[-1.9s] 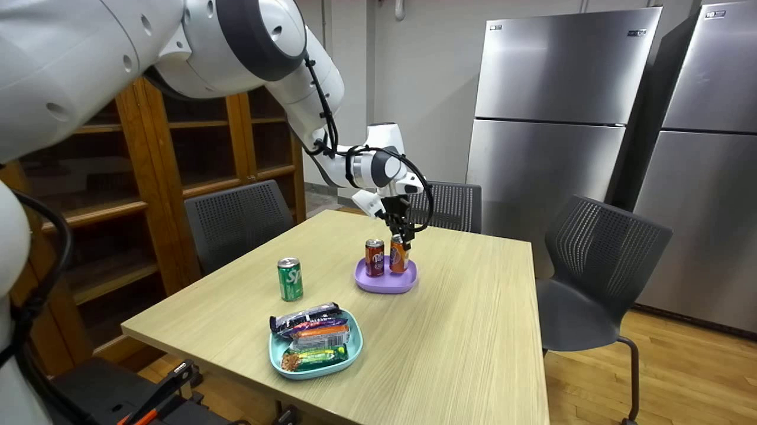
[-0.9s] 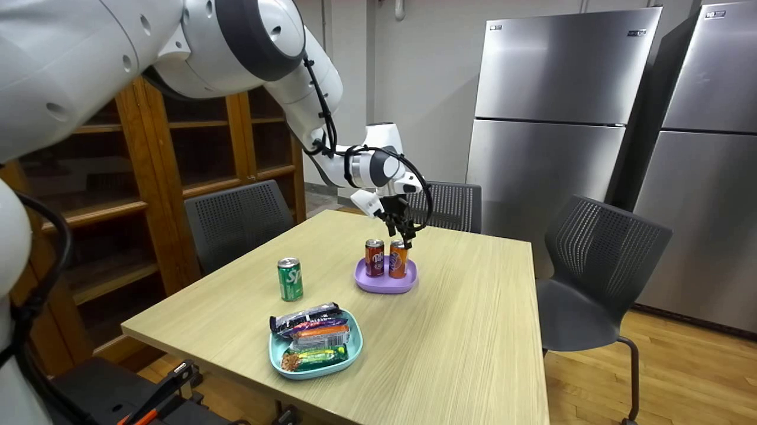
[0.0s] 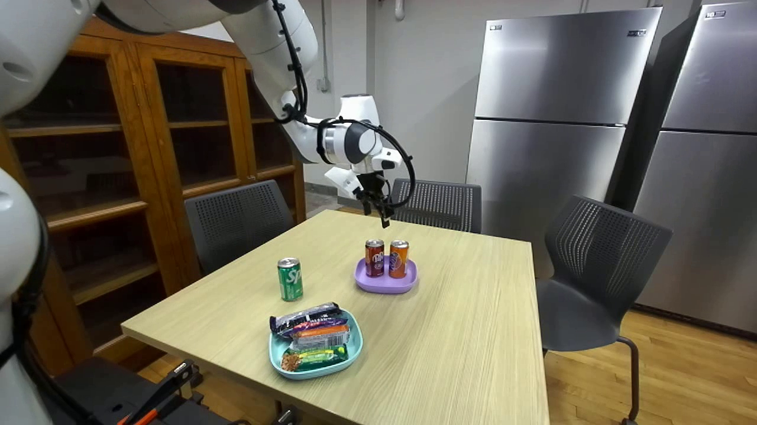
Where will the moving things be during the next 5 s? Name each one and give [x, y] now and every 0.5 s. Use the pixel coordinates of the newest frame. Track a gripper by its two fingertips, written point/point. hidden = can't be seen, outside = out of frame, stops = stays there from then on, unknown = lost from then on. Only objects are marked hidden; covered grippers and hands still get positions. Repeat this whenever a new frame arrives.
gripper: [386, 226]/[368, 215] [358, 224]/[334, 216] [326, 225]/[295, 221] [305, 241]/[269, 240] [304, 246]/[268, 245] [305, 248]/[269, 247] [303, 257]/[268, 257] [303, 264]/[268, 264] [302, 266]/[268, 267] [302, 268]/[274, 269] [302, 269]/[280, 271]

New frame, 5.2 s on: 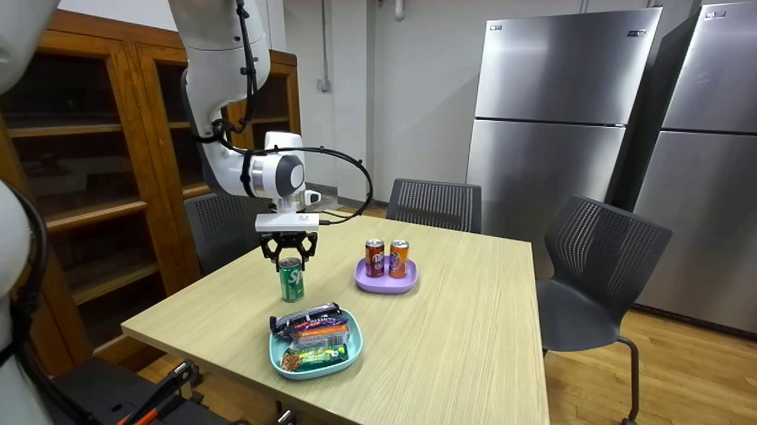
green Sprite can: [291, 280] [299, 268] [309, 258] [331, 254] [348, 251] [361, 250] [372, 253] [375, 256] [378, 259] stops
gripper: [302, 269]/[280, 270] [306, 258]/[283, 260] [321, 248]/[299, 249] [342, 245]/[321, 246] [359, 241]/[337, 241] [373, 242]/[352, 241] [383, 245]/[362, 244] [386, 249]/[366, 247] [389, 251]/[369, 250] [391, 255]/[371, 253] [392, 257]/[372, 255]

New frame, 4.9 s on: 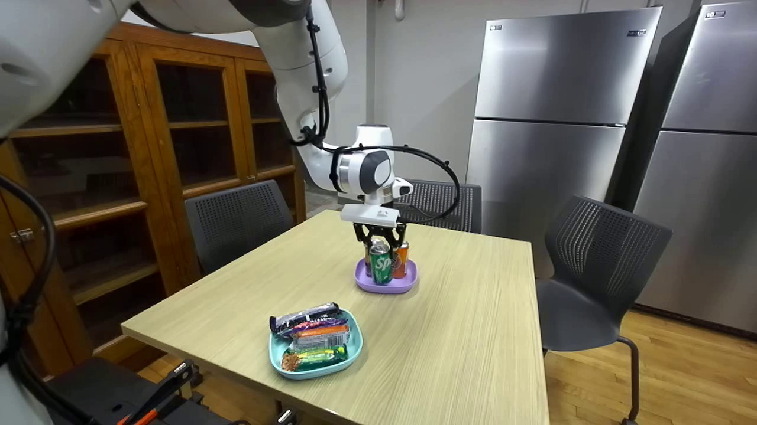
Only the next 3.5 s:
gripper: [392, 257]/[372, 255] [393, 258]/[372, 255] [397, 251]/[368, 248] [393, 235]/[363, 232] [386, 223]/[355, 220] [375, 220]/[341, 218] [362, 223]/[326, 221] [353, 226]/[315, 225]

